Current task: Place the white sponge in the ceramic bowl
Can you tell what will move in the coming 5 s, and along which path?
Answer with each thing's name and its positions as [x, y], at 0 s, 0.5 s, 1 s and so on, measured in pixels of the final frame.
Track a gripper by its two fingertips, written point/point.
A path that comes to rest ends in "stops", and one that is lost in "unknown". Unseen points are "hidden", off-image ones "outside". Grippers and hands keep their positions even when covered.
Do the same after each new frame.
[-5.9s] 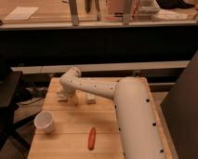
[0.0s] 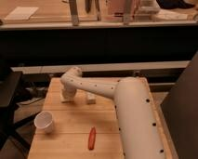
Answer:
white sponge: [67, 97] [67, 97] [67, 96] [70, 94] [74, 93] [77, 92] [82, 91] [89, 90] [94, 89] [101, 87] [106, 86]
robot's right gripper: [68, 101]/[64, 99] [66, 101]/[65, 100] [67, 100]/[66, 100] [70, 99]/[67, 98] [74, 97]/[72, 96] [79, 96]/[77, 95] [83, 95]/[81, 94] [89, 93]/[88, 92] [96, 91]/[95, 91] [102, 90]/[101, 89] [107, 89]/[106, 88]

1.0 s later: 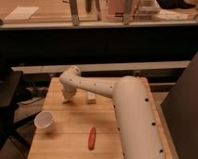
white sponge: [67, 96] [70, 94] [74, 93] [77, 92] [82, 91] [89, 90] [94, 89] [101, 87] [106, 86] [109, 85] [111, 85]
robot's right gripper: [67, 100]/[66, 100] [70, 99]/[67, 98] [74, 97]/[72, 96] [79, 96]/[77, 95] [83, 95]/[81, 94] [89, 93]/[88, 92] [96, 91]/[95, 91] [102, 90]/[101, 89] [107, 89]/[106, 88] [112, 89]/[111, 88] [113, 89]/[113, 88]

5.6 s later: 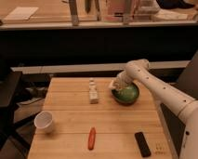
white sponge: [113, 85] [114, 85] [115, 85] [116, 86] [116, 86] [117, 86] stops
robot's right gripper: [115, 89]/[114, 88] [116, 89]/[115, 88] [117, 89]/[116, 87] [118, 89]/[116, 87] [119, 90]/[116, 87] [119, 90]/[117, 87] [120, 90]/[117, 87] [120, 90]/[117, 87] [121, 91]/[117, 86] stops

